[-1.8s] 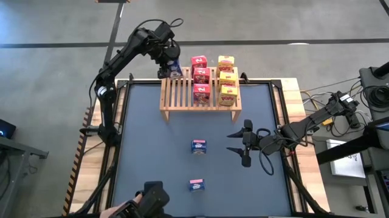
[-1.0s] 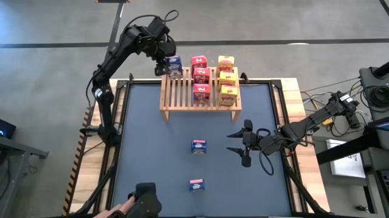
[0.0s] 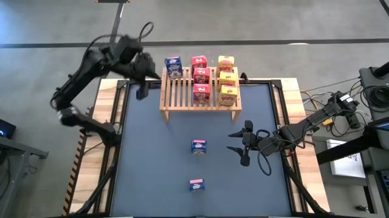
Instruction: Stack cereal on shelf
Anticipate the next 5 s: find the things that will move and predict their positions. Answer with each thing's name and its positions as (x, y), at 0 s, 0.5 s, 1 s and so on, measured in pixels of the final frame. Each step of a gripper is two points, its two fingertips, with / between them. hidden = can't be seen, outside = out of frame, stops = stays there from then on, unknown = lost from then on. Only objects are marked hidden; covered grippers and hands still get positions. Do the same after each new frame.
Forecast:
robot's left gripper: (160, 80)/(160, 87) (162, 108)/(162, 116) (171, 125)/(171, 133) (183, 135)/(183, 143) (185, 137)/(184, 145) (185, 137)/(185, 145) (187, 139)/(187, 147) (188, 138)/(187, 147) (194, 135)/(194, 152) (203, 137)/(204, 155) (203, 141)/(203, 152)
robot's right gripper: (227, 147)/(228, 137) (226, 148)/(227, 139) (220, 151)/(221, 141) (206, 152)/(208, 143) (203, 150)/(204, 141) (202, 151)/(202, 144) (203, 149)/(203, 144) (207, 147)/(207, 142) stops

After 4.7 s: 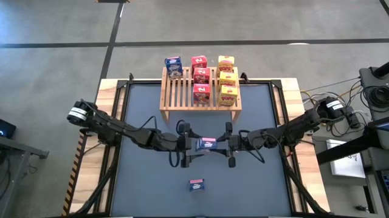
blue cereal box: (206, 144) (203, 141) (200, 138) (195, 128) (187, 108) (179, 89) (176, 84) stops
robot's left gripper: (204, 139)/(204, 154) (203, 142)/(203, 150) (201, 141)/(201, 148) (187, 124)/(188, 132) (170, 100)/(171, 108) (174, 89)/(175, 95) (175, 85)/(175, 90) stops

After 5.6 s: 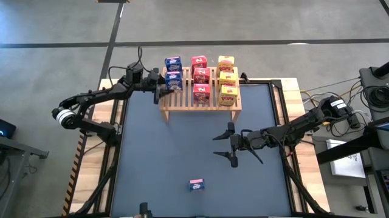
blue cereal box: (197, 185) (197, 185) (197, 185) (197, 185) (197, 185) (197, 185) (197, 184) (197, 184) (197, 181) (200, 168) (201, 157)
robot's left gripper: (173, 83)/(174, 91) (167, 80)/(169, 89) (160, 89)/(162, 98) (160, 111)/(161, 121) (165, 118)/(165, 128) (169, 120)/(170, 130) (172, 123)/(173, 132) (178, 127)/(178, 136) (179, 128)/(178, 138) (181, 131)/(180, 142) (189, 137)/(184, 153)
robot's right gripper: (213, 152)/(212, 140) (213, 152)/(212, 140) (214, 159)/(213, 147) (206, 180)/(204, 168) (207, 186)/(205, 173) (201, 193)/(198, 177) (198, 191)/(196, 178) (199, 188)/(197, 178) (199, 186)/(198, 178) (202, 168)/(202, 160) (202, 160)/(203, 152)

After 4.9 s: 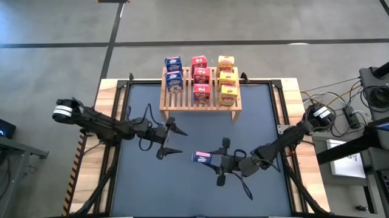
blue cereal box: (202, 157) (200, 153) (200, 150) (199, 149) (199, 150) (199, 150) (196, 153) (185, 158) (176, 157) stops
robot's left gripper: (187, 136)/(183, 152) (198, 139)/(194, 155) (198, 142)/(193, 157) (199, 144)/(194, 158) (200, 144)/(195, 156) (199, 145)/(196, 155) (199, 145)/(196, 154) (198, 143)/(195, 152) (181, 129)/(179, 139) (168, 129)/(166, 138) (168, 129)/(166, 139)
robot's right gripper: (202, 161)/(204, 153) (201, 156)/(202, 148) (201, 154)/(203, 147) (201, 153)/(203, 146) (201, 153)/(203, 146) (201, 153)/(203, 146) (201, 155)/(203, 145) (203, 160)/(206, 146) (198, 166)/(199, 152) (187, 160)/(186, 147) (177, 162)/(176, 150)

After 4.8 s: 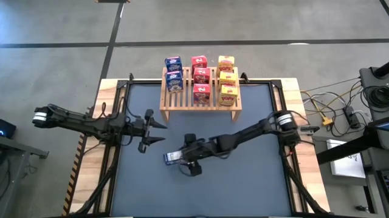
blue cereal box: (176, 157) (176, 160) (176, 163) (177, 166) (177, 170) (176, 173) (176, 177) stops
robot's right gripper: (181, 162)/(179, 150) (178, 160)/(177, 148) (179, 165)/(178, 154) (181, 169)/(180, 158) (183, 175)/(181, 164) (183, 182)/(181, 170) (182, 187)/(180, 175) (180, 188)/(179, 176) (178, 184)/(178, 169) stops

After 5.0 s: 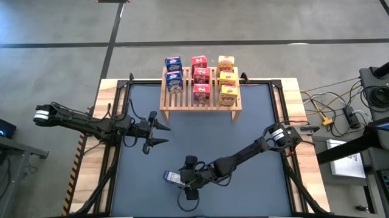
blue cereal box: (175, 179) (176, 178) (178, 176) (184, 167) (197, 155) (205, 149) (205, 148) (205, 147) (205, 146) (203, 142) (197, 134)
robot's left gripper: (171, 131)/(169, 140) (171, 131)/(169, 140) (171, 130)/(169, 139) (168, 128)/(166, 137) (170, 131)/(168, 140) (182, 132)/(179, 145) (203, 140)/(197, 156) (202, 138)/(196, 155) (202, 138)/(197, 152) (201, 140)/(198, 149) (201, 141)/(198, 149)
robot's right gripper: (178, 186)/(179, 171) (178, 182)/(178, 173) (179, 180)/(179, 172) (187, 171)/(187, 163) (208, 156)/(208, 147) (212, 153)/(213, 144) stops

